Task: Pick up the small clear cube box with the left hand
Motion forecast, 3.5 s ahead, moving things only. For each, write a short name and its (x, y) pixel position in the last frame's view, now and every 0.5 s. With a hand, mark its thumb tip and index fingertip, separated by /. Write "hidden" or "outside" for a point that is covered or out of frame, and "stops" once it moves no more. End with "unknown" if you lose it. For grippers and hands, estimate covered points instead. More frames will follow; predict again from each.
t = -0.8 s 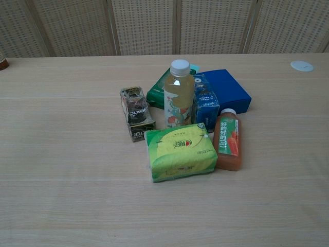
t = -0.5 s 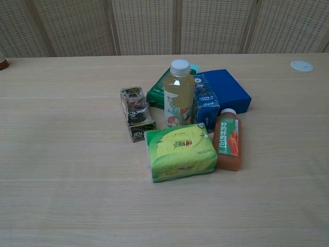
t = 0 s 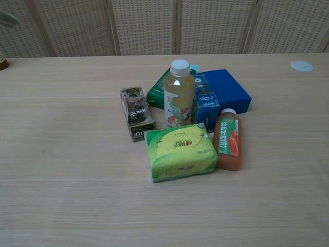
clear box with black label: (137, 114) (137, 114) (137, 114) (140, 113) (140, 113) (137, 116) (133, 113) (113, 73)
left robot hand: (0, 80)/(19, 23) (61, 117)/(101, 67) (109, 129)/(144, 87) (133, 129)/(163, 95) (129, 136)/(157, 107) (127, 135)/(149, 110) (123, 130)/(142, 106) (106, 86)/(124, 60)

